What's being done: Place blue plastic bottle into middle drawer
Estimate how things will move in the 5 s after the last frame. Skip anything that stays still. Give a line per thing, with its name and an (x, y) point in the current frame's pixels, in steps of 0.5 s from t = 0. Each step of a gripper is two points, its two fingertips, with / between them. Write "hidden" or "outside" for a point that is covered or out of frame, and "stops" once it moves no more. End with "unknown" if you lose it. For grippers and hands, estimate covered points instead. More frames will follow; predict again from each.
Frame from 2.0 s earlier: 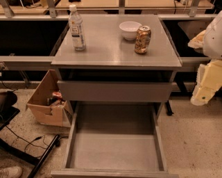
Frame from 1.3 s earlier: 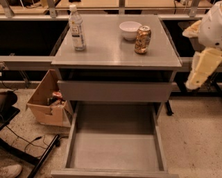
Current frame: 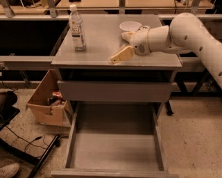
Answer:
clear plastic bottle with white cap: (77, 30) (77, 30) (77, 30) (77, 30) (77, 30) (77, 30) (77, 30) (76, 30) (81, 27) (92, 27) (111, 35)
robot gripper with yellow fingers: (111, 62)/(123, 35) (107, 58)/(121, 32) (94, 50)/(112, 27) (82, 42)/(104, 24) (72, 39)/(97, 22) (67, 37)/(90, 22) (61, 35)/(83, 23) (66, 31)/(75, 25) (71, 28)/(78, 23) (82, 29)/(89, 22) (101, 39)/(108, 30)

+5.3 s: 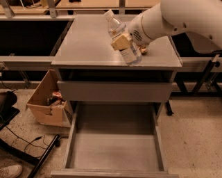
clear plastic bottle with white cap: (124, 40) (133, 61) (142, 83) (147, 97) (139, 103) (128, 116) (119, 130) (114, 140) (111, 146) (110, 148) (109, 148)
robot gripper with yellow fingers: (113, 46)/(121, 36) (122, 67)/(130, 58) (131, 89)/(139, 80) (136, 103)/(144, 95) (130, 109)/(137, 101) (120, 123)/(126, 113) (113, 136)/(118, 127) (108, 145)/(113, 137) (105, 150)/(111, 142) (103, 152)/(109, 144) (103, 153)/(110, 144)

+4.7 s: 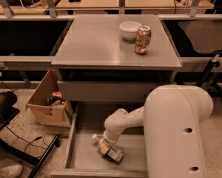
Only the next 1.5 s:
clear plastic bottle with white cap: (109, 149) (110, 147) (113, 142) (113, 144)
robot gripper with yellow fingers: (102, 153)/(109, 145) (102, 154)/(110, 142) (98, 158)/(112, 138) (98, 157)/(112, 136)

